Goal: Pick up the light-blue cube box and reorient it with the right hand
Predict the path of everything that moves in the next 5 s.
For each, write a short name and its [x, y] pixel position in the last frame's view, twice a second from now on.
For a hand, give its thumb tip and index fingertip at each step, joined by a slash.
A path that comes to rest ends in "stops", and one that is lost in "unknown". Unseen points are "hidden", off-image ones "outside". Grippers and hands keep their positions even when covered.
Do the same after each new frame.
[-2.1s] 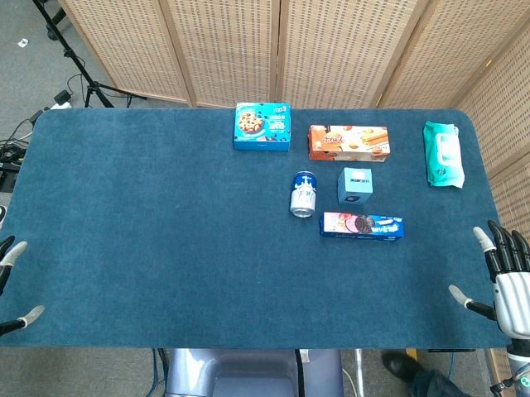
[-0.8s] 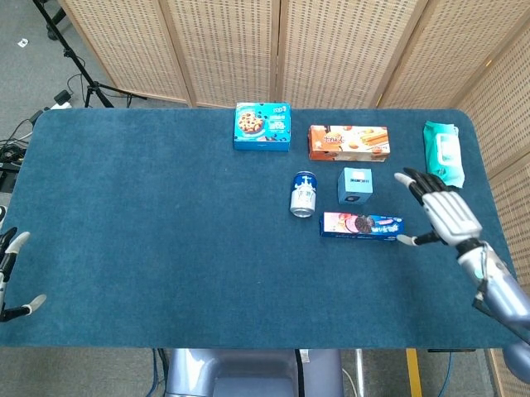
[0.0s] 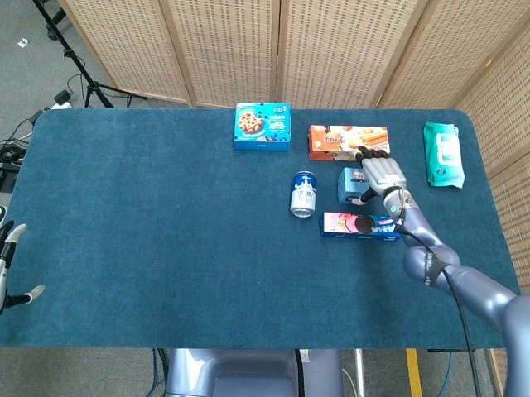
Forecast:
light-blue cube box: [355, 186] [354, 184] [352, 182] [365, 226] [378, 277] [366, 276] [358, 278] [358, 278] [358, 277] [354, 275] [347, 272]
left robot hand: [43, 287]/[25, 225] [45, 284]/[28, 222] [49, 285]/[34, 224] [47, 290]/[32, 227] [45, 294]/[29, 231] [45, 294]/[29, 231] [42, 295]/[26, 231] [42, 296]/[24, 232] [41, 296]/[23, 232] [43, 297]/[26, 232] [45, 298]/[30, 234]
right robot hand: [352, 200]/[351, 151] [347, 198]/[351, 161] [348, 198]/[349, 159] [365, 245]/[361, 202] [380, 295]/[373, 254] [365, 294]/[362, 254] [364, 304]/[347, 247] [362, 301]/[336, 249] [359, 294]/[335, 252] [354, 291]/[338, 254] [350, 288]/[341, 251]

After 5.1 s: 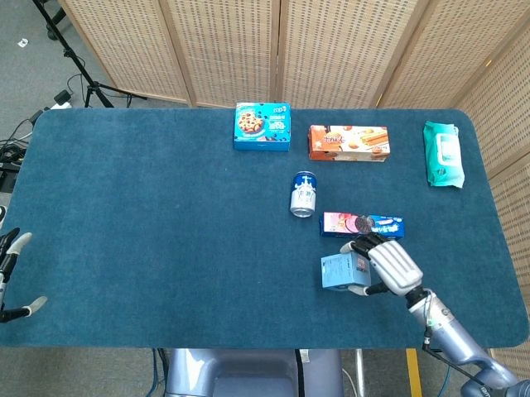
light-blue cube box: [345, 271] [342, 279] [351, 276] [355, 277] [355, 277] [355, 277] [354, 279] [345, 275] [344, 271] stops
left robot hand: [46, 298]/[31, 234] [50, 299]/[37, 235] [53, 299]/[41, 236] [52, 299]/[39, 236] [48, 298]/[34, 235] [47, 297]/[32, 234] [47, 297]/[33, 234] [49, 298]/[35, 235] [52, 299]/[39, 236] [54, 299]/[43, 237] [56, 300]/[45, 237]
right robot hand: [349, 288]/[341, 251] [350, 295]/[342, 258] [360, 291]/[349, 245] [371, 297]/[357, 246] [368, 304]/[337, 257] [362, 299]/[333, 260] [356, 297]/[333, 262] [346, 293]/[333, 256] [345, 288]/[340, 250] [347, 284]/[347, 247] [349, 285]/[348, 248]

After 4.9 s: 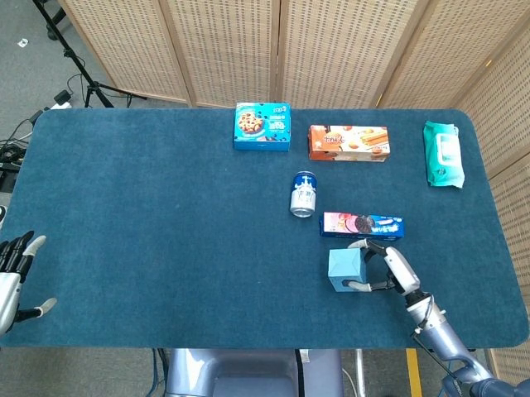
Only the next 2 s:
light-blue cube box: [347, 270] [347, 273] [356, 268] [360, 271] [367, 270]
right robot hand: [349, 284]/[349, 247] [349, 288]/[345, 250] [361, 286]/[356, 241] [362, 296]/[359, 243] [371, 286]/[370, 233]

